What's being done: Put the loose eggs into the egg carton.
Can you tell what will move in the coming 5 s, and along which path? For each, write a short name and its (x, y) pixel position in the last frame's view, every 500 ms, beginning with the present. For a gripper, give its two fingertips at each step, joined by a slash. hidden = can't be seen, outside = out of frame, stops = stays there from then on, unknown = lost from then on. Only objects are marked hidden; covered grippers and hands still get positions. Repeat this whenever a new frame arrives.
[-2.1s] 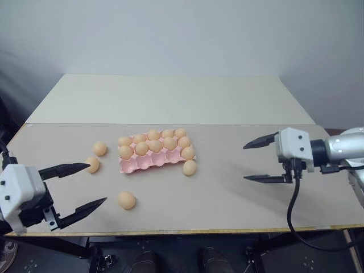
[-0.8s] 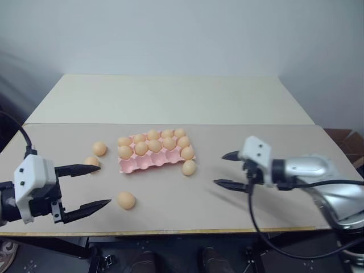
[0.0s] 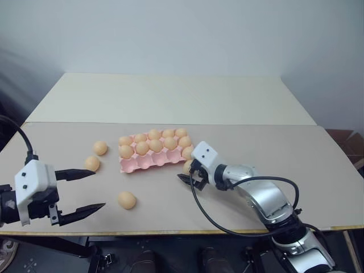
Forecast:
beige egg: (189, 168) (189, 168) (190, 169) (188, 160) (171, 153) (170, 154) (173, 154) (173, 154) stops
beige egg: (126, 200) (126, 200) (126, 200) (126, 200) (125, 201) (123, 202) (126, 201) (127, 200) (128, 200) (127, 197) (136, 175)
left gripper: (96, 173)/(106, 203) (96, 172)/(106, 202) (94, 173)/(106, 204) (88, 174)/(100, 204) (85, 174)/(97, 203) (83, 179)/(97, 208) (89, 185)/(102, 213) (106, 184)/(117, 210) (122, 183)/(133, 207) (133, 184)/(141, 201) (143, 165)/(150, 179)
right gripper: (192, 161)/(177, 175) (192, 162)/(178, 176) (191, 164)/(181, 177) (190, 154)/(180, 166) (175, 147)/(165, 159) (181, 146)/(170, 164) (195, 149)/(186, 175) (206, 156)/(199, 183) (216, 163)/(211, 192) (221, 168)/(217, 198) (221, 166)/(216, 195)

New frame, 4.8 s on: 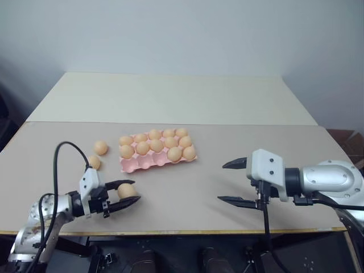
beige egg: (127, 192) (149, 150) (158, 154) (160, 156) stops
beige egg: (93, 163) (97, 162) hidden (92, 164) (95, 163) (98, 161) (97, 161) (98, 164) (117, 151) (137, 150) (146, 157)
left gripper: (135, 182)/(141, 196) (155, 140)/(163, 154) (161, 137)/(169, 155) (144, 133)/(154, 155) (80, 150)/(101, 169) (67, 152)/(92, 164) (87, 152)/(109, 160) (97, 155)/(110, 160) (122, 140)/(132, 149) (143, 140)/(149, 150) (150, 140)/(160, 156)
right gripper: (222, 167)/(217, 197) (221, 164)/(214, 193) (224, 168)/(215, 197) (225, 171)/(217, 199) (221, 170)/(219, 202) (219, 171)/(219, 204) (219, 174)/(219, 206) (221, 174)/(219, 206) (221, 171)/(219, 202) (222, 172)/(217, 203) (223, 172)/(217, 204)

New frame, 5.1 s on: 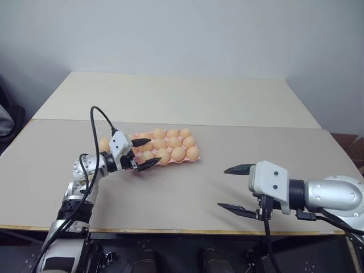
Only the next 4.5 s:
beige egg: (105, 146) (103, 147) (104, 146) (106, 146) (106, 146) (106, 147) (106, 146) (131, 156) (130, 163) (130, 163)
left gripper: (151, 140)/(162, 158) (106, 144)/(122, 161) (79, 146)/(101, 160) (81, 140)/(102, 149) (96, 139)/(111, 145) (107, 139)/(118, 143) (110, 135)/(121, 142) (138, 146)/(145, 154) (121, 140)/(135, 158) (94, 152)/(110, 176)
right gripper: (224, 172)/(217, 204) (224, 170)/(219, 203) (221, 170)/(219, 204) (220, 170)/(218, 204) (222, 170)/(218, 204) (224, 170)/(219, 203) (223, 171)/(218, 204) (222, 172)/(217, 205) (222, 171)/(217, 204) (227, 165)/(222, 197)

